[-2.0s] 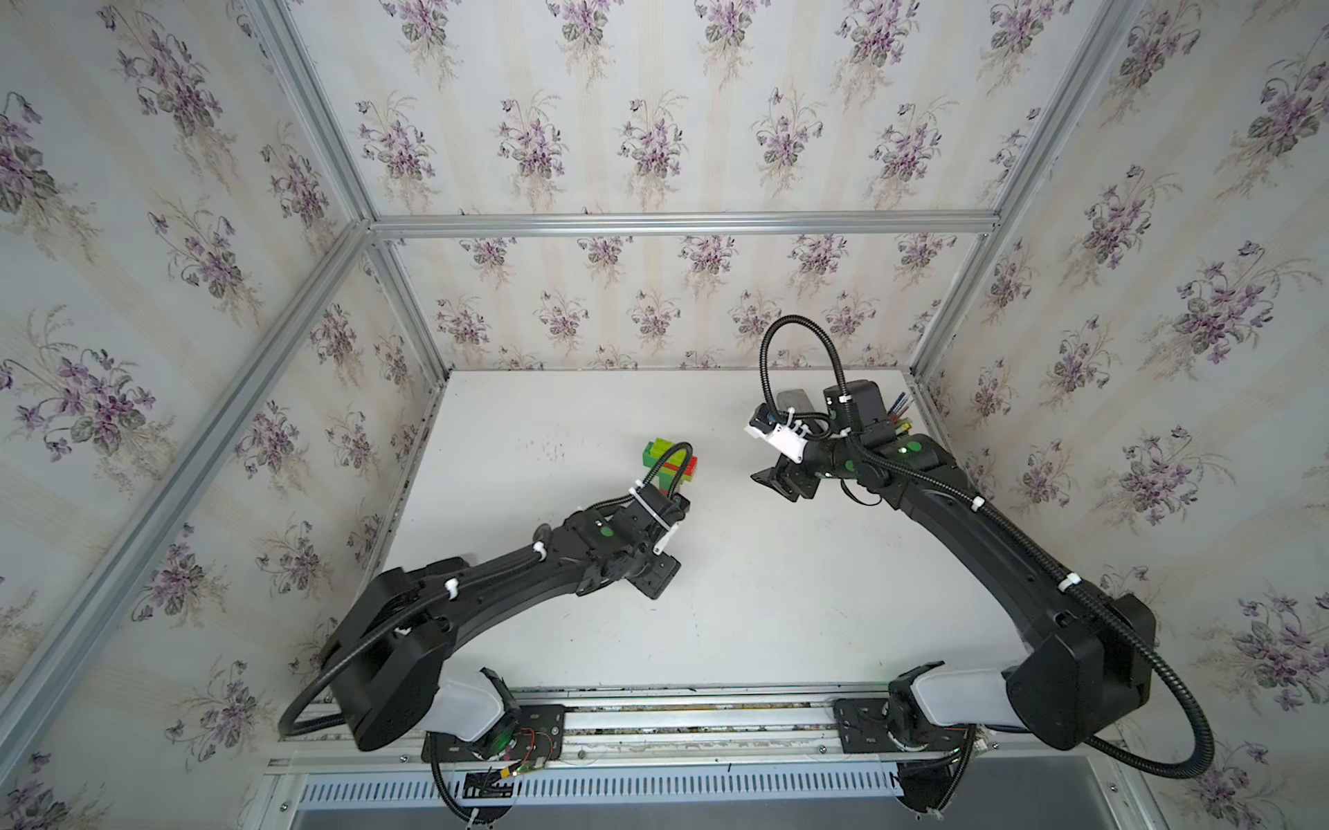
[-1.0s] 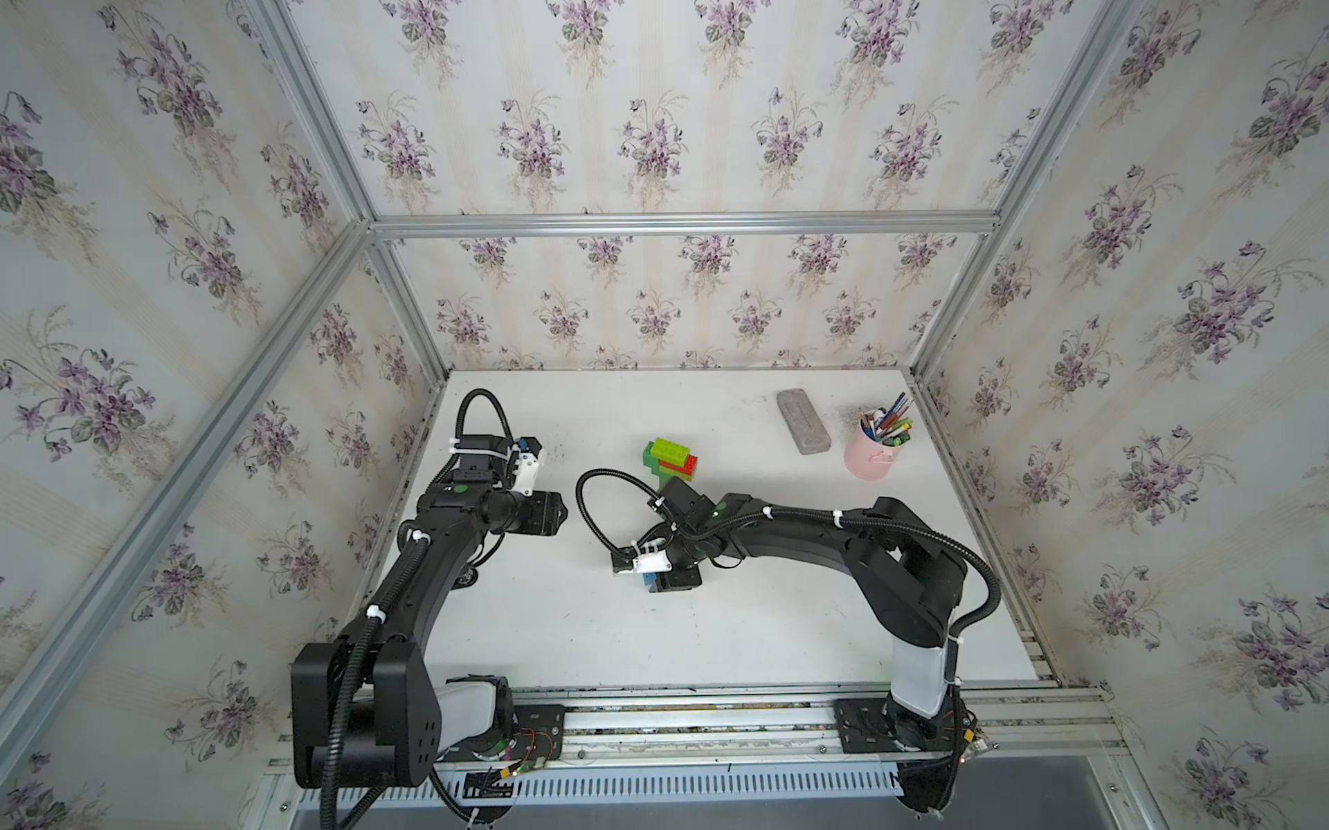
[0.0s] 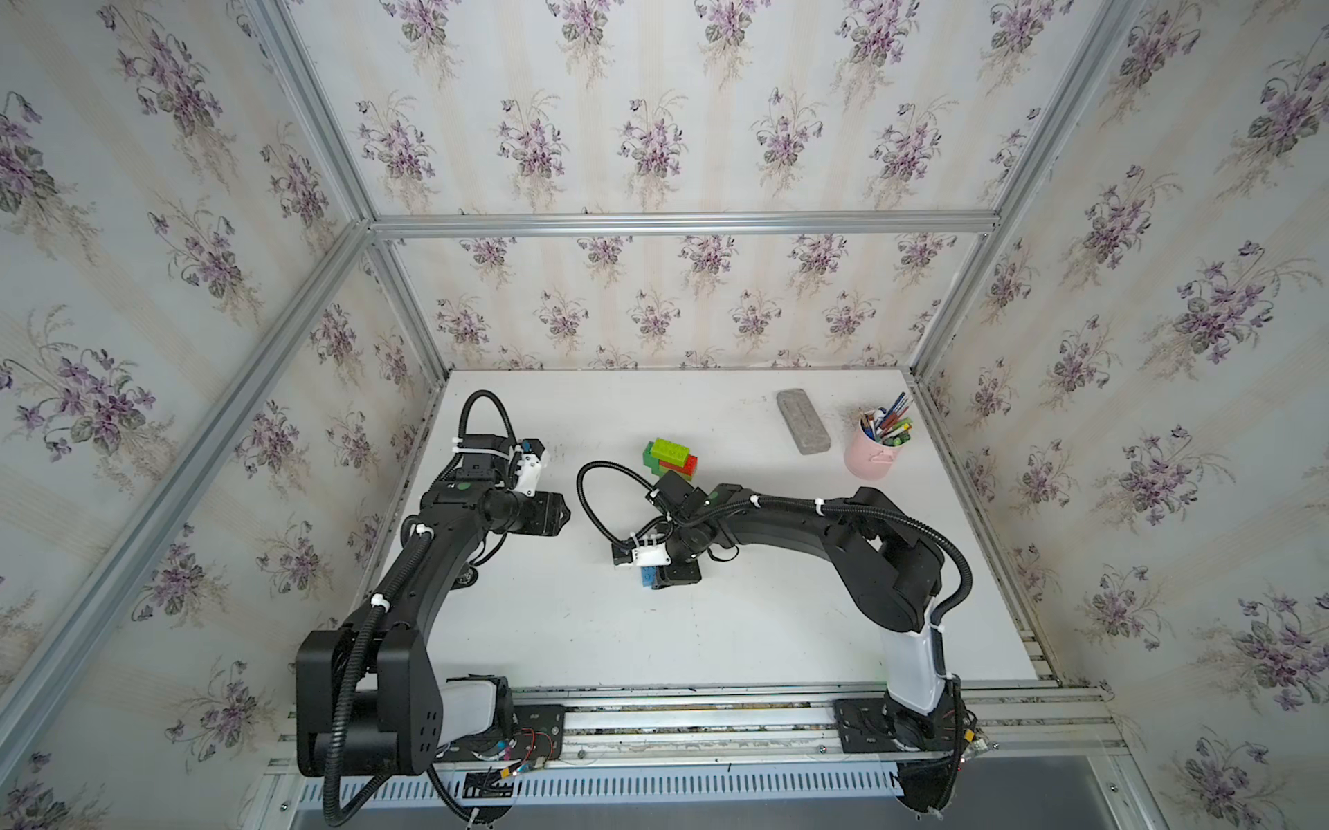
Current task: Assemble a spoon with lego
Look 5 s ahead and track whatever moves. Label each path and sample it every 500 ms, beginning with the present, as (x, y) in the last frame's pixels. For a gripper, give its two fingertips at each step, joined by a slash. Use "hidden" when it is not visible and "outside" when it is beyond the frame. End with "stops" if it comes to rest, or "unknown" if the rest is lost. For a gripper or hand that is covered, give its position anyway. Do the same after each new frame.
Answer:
robot's left gripper: (536, 514)/(568, 516) (537, 513)/(568, 515) (542, 513)/(573, 515) (610, 508)/(636, 520) (629, 498)/(655, 514) stops
robot's right gripper: (656, 588)/(652, 565) (650, 585)/(647, 563) (649, 563)/(647, 548) (664, 444)/(669, 429) (666, 441)/(672, 427) (667, 443)/(673, 430) (667, 446)/(673, 433) stops

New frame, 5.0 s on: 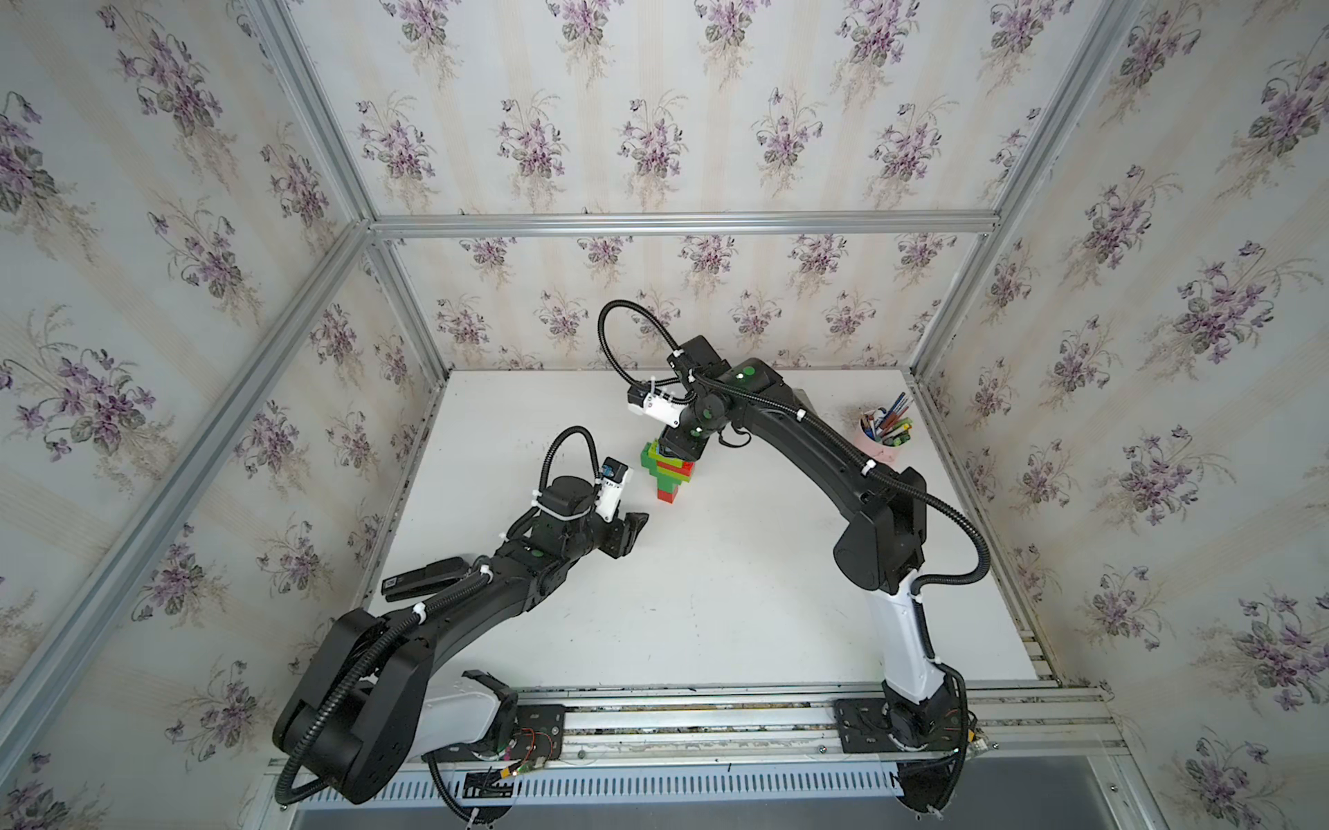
small blue lego brick: hidden hidden hidden hidden hidden hidden (681, 440) (687, 477) (681, 477) (677, 488) (677, 493)
green and red lego assembly: (667, 469) (667, 469) (667, 467) (666, 467) (664, 467) (664, 467) (667, 461) (656, 492) (644, 490) (638, 497) (638, 502)
robot's left gripper: (621, 504)/(647, 518) (621, 504)/(647, 518) (617, 506)/(644, 519) (616, 507)/(642, 520) (615, 506)/(642, 519) (614, 508)/(641, 520) (606, 484)/(635, 497) (587, 451)/(618, 463) (590, 454)/(621, 465) (594, 464)/(623, 475) (595, 471)/(624, 481)
robot's right gripper: (664, 454)/(673, 436) (663, 452)/(669, 438) (663, 454)/(670, 441) (664, 451)/(671, 438) (664, 459)/(674, 442) (664, 463)/(671, 450) (672, 454)/(680, 442) (675, 487)/(677, 487) (663, 485)/(663, 485) (660, 494)/(661, 495) (659, 499)/(660, 500)

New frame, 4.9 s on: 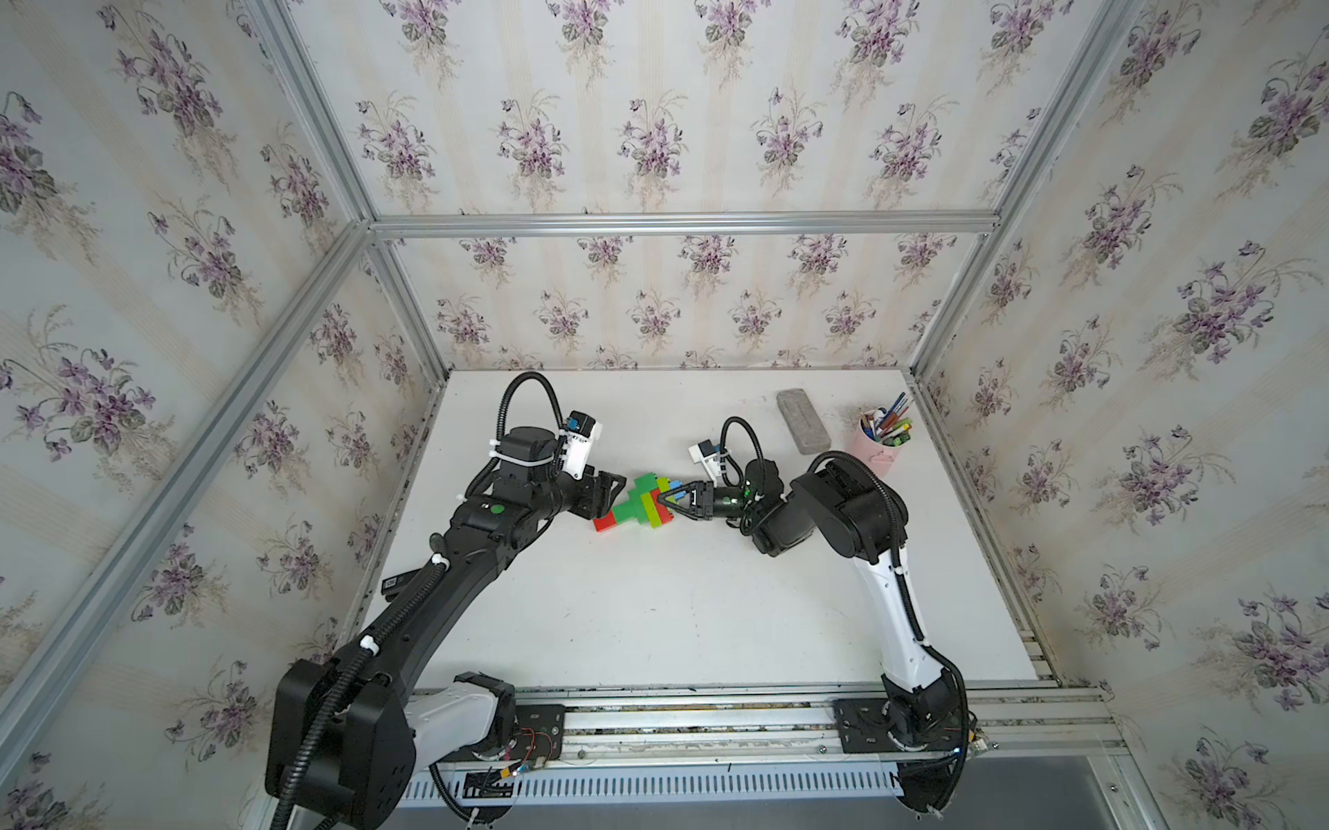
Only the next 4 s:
small blue lego brick: (677, 494) (677, 486) (682, 475) (683, 465) (675, 460) stops
green and red lego assembly: (638, 502) (642, 500) (650, 491) (657, 484) stops
robot's left gripper: (595, 470)/(624, 481) (594, 472)/(626, 484) (612, 483)/(650, 491) (621, 484)/(656, 488) (647, 511)/(680, 516) (532, 465)/(581, 465) (509, 484)/(557, 481) (524, 483)/(572, 486) unknown
robot's right gripper: (659, 499)/(660, 500) (658, 492)/(662, 493) (657, 477)/(686, 474) (681, 483)/(711, 482) (711, 464)/(744, 461) (811, 459)/(856, 464) (843, 483)/(893, 491) (842, 475)/(893, 481) unknown

